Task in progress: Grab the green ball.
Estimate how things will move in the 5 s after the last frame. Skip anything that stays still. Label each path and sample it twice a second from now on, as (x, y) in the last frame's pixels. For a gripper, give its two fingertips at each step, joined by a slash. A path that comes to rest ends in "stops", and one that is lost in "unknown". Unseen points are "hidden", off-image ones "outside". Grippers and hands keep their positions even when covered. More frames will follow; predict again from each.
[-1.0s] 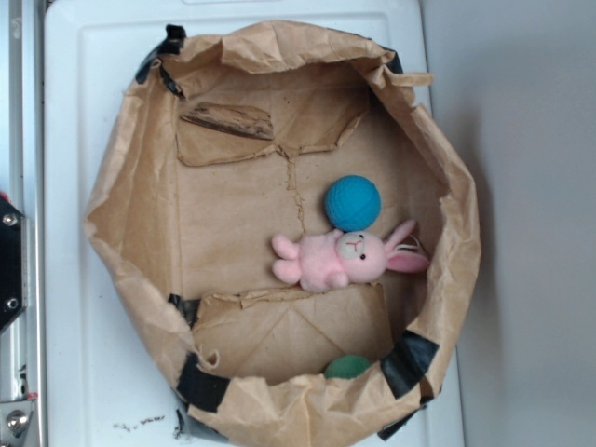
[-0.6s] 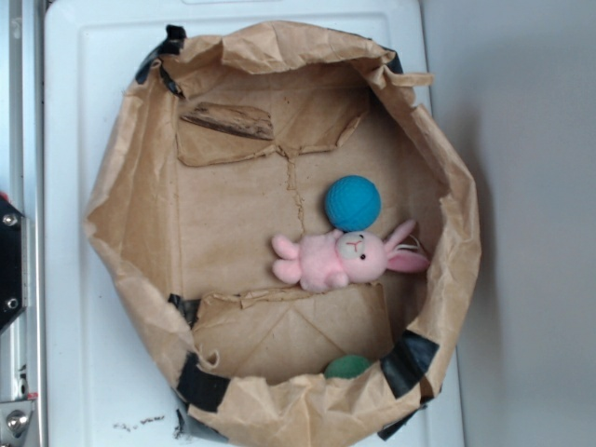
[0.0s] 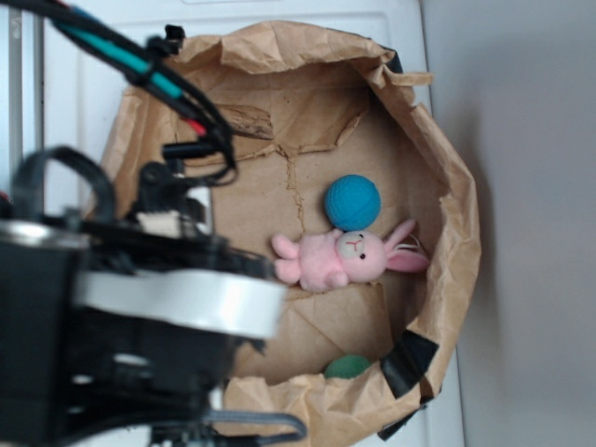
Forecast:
blue ball: (352, 203) (352, 203) (352, 203) (352, 203) (352, 203) (352, 203) hidden (352, 203) (338, 198) (332, 197) (332, 197)
pink plush bunny: (345, 258) (345, 258) (345, 258) (345, 258) (345, 258) (345, 258) (345, 258) hidden (330, 256) stops
brown paper bag: (284, 235) (284, 235) (284, 235) (284, 235) (284, 235) (286, 235) (292, 235) (294, 235) (294, 235) (298, 233) (300, 235)
black robot gripper: (191, 279)/(182, 359) (234, 163)/(217, 238) (240, 136)/(222, 210) (307, 93)/(279, 167) (331, 116)/(303, 186) (336, 210)/(308, 274) (381, 272)/(353, 333) (380, 290)/(352, 350) (361, 293)/(332, 352) (370, 319)/(333, 370) (382, 331)/(343, 380)

